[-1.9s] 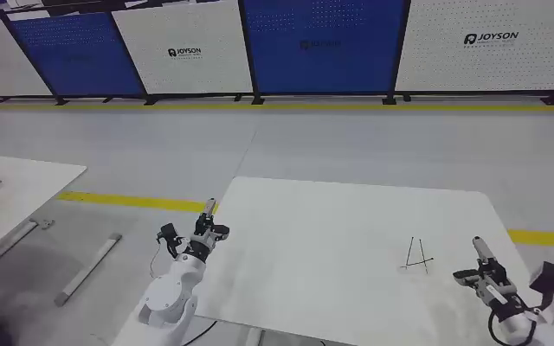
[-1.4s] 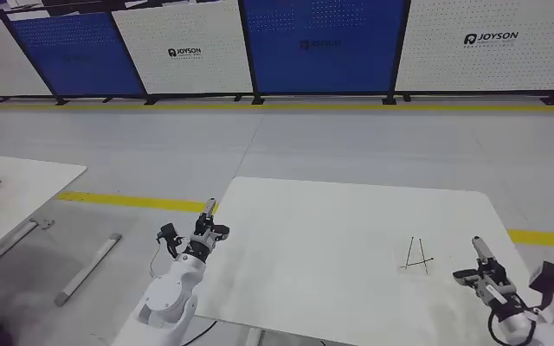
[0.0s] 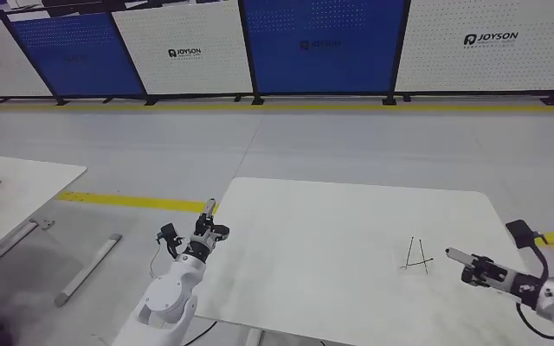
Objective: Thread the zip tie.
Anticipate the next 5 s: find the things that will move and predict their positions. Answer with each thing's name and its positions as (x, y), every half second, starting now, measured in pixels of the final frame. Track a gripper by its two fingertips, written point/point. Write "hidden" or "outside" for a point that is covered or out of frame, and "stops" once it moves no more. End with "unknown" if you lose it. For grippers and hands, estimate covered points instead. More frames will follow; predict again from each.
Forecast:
robot's right gripper: (447, 252)/(463, 270) (434, 256)/(454, 274) (423, 257)/(445, 272) (412, 253)/(438, 271) (427, 248)/(453, 267) (418, 252)/(448, 270) (417, 247)/(445, 266) (416, 251)/(447, 270) (414, 246)/(446, 265) (422, 256)/(443, 268) (423, 256)/(440, 265)

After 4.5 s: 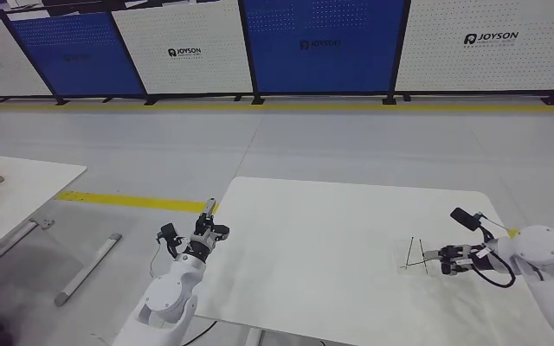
black zip tie: (417, 263) (417, 263) (417, 263) (417, 263) (418, 261) (422, 259) (423, 255) (418, 251) (408, 252) (398, 254) (394, 254)
robot's right gripper: (422, 256)/(443, 268) (423, 256)/(440, 265) (424, 256)/(437, 263) (426, 257)/(434, 262) (430, 258)/(431, 258) (438, 253)/(438, 253) (439, 253)/(440, 253) (443, 241)/(443, 241) (441, 256)/(441, 256) (423, 252)/(423, 252) (410, 252)/(410, 252)

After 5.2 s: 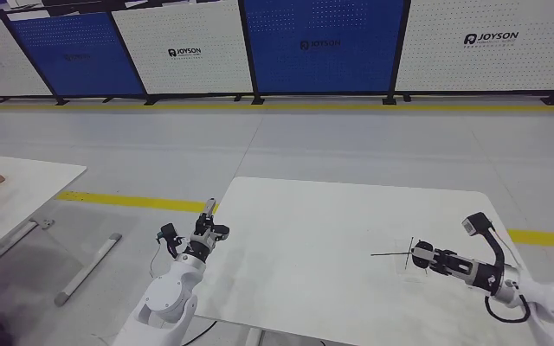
black zip tie: (393, 253) (390, 247) (384, 234) (384, 234) (369, 236) (372, 231) (370, 233) (366, 235) (367, 235) (365, 236) (362, 238)
robot's left gripper: (222, 226)/(211, 197) (222, 226)/(211, 197) (222, 226)/(211, 197) (222, 226)/(211, 197) (222, 226)/(211, 197) (222, 226)/(211, 197) (222, 226)/(211, 197) (222, 226)/(211, 197) (245, 229)/(241, 198) (258, 238)/(259, 204) (273, 255)/(268, 215)
robot's right gripper: (410, 252)/(410, 252) (410, 249)/(410, 249) (402, 233)/(402, 233) (402, 233)/(402, 233) (386, 233)/(386, 233) (389, 229)/(389, 229) (385, 228)/(385, 228) (381, 232)/(381, 232) (381, 232)/(381, 232) (381, 232)/(381, 232) (369, 233)/(369, 233)

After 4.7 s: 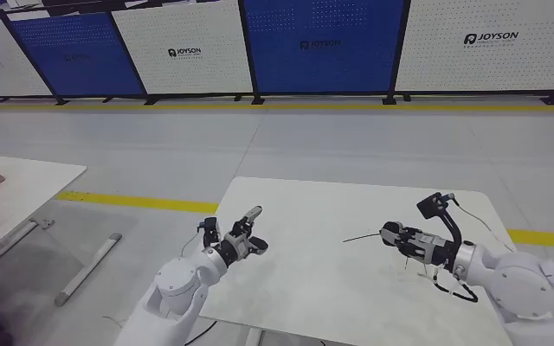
black zip tie: (364, 237) (360, 239) (357, 241) (349, 243) (346, 244) (342, 245) stops
robot's left gripper: (262, 241)/(259, 204) (282, 265)/(278, 223) (291, 266)/(284, 221) (301, 256)/(297, 211) (303, 258)/(298, 212) (324, 266)/(318, 214) (335, 268)/(324, 212) (334, 266)/(326, 212) (343, 259)/(338, 225) (344, 249)/(343, 235) (346, 252)/(343, 232)
robot's right gripper: (378, 233)/(379, 233) (372, 236)/(372, 235) (369, 237)/(369, 237) (358, 240)/(358, 240) (357, 240)/(357, 239) (345, 243)/(345, 242) stops

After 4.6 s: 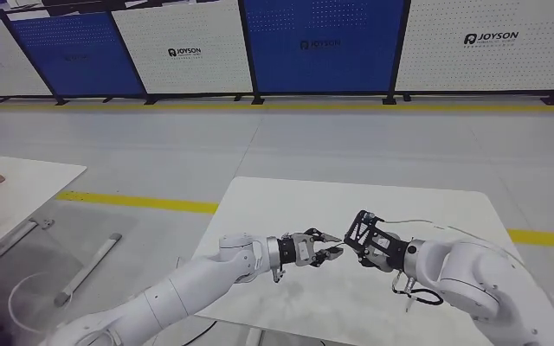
black zip tie: (341, 244) (339, 244) (338, 243) (333, 239) (329, 239) (327, 234) (326, 232) (326, 233) (329, 236) (332, 238) (336, 240)
robot's left gripper: (344, 247)/(342, 237) (345, 248)/(344, 236) (345, 243)/(345, 243) (339, 235)/(339, 235) (336, 238)/(337, 237) (335, 233)/(335, 233) (332, 230)/(332, 229) (331, 228)/(331, 228) (336, 234)/(336, 234) (344, 240)/(344, 240) (343, 237)/(343, 237)
robot's right gripper: (345, 243)/(345, 242) (345, 243)/(345, 242) (345, 242)/(345, 242) (352, 253)/(379, 224) (361, 254)/(380, 238) (367, 247)/(376, 242) (366, 248)/(361, 260) (364, 247)/(360, 261) (359, 238)/(351, 258) (350, 230)/(346, 254) (356, 233)/(351, 256)

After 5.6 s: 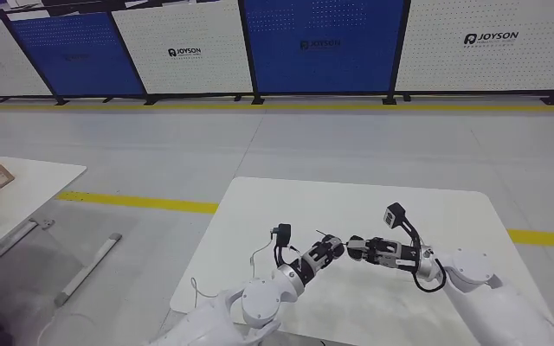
robot's left gripper: (341, 238)/(341, 238) (339, 242)/(343, 235) (326, 252)/(336, 226) (322, 259)/(332, 234) (324, 257)/(331, 232) (329, 257)/(332, 231) (328, 251)/(332, 226) (335, 243)/(337, 233) (338, 240)/(338, 239) (335, 245)/(337, 234) (337, 241)/(337, 241)

